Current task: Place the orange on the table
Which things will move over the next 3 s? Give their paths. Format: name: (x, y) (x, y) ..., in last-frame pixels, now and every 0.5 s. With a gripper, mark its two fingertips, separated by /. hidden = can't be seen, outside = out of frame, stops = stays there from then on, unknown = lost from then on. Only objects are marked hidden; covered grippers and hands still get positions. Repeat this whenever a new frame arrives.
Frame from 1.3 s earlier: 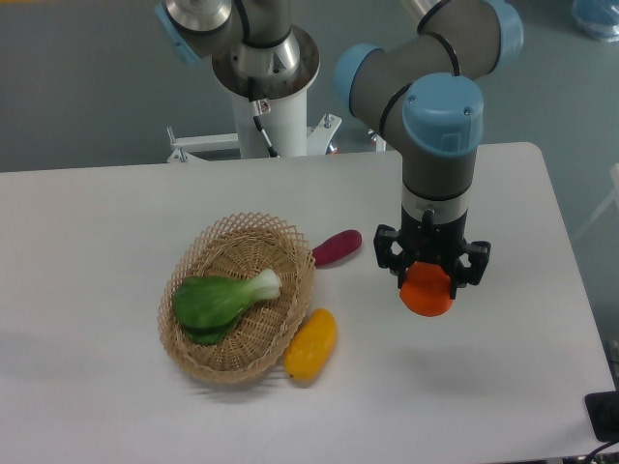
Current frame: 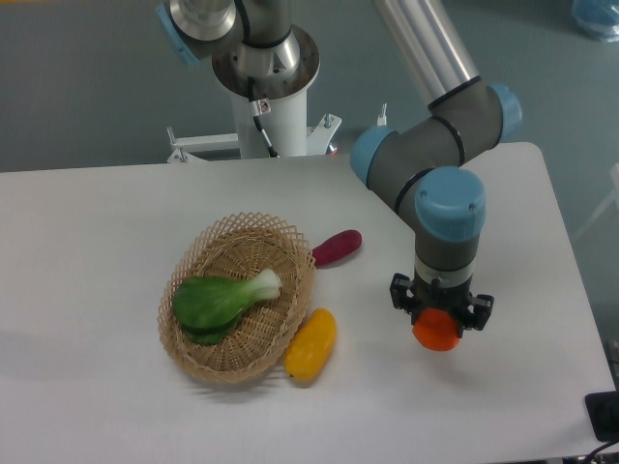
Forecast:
orange: (437, 328) (412, 314) (413, 316) stops
gripper: (459, 334)/(420, 323) (428, 318)/(393, 307) (436, 320)/(393, 307) (453, 325)/(402, 311) (502, 325)/(443, 312) (521, 313)/(459, 301) (521, 313)/(459, 298)

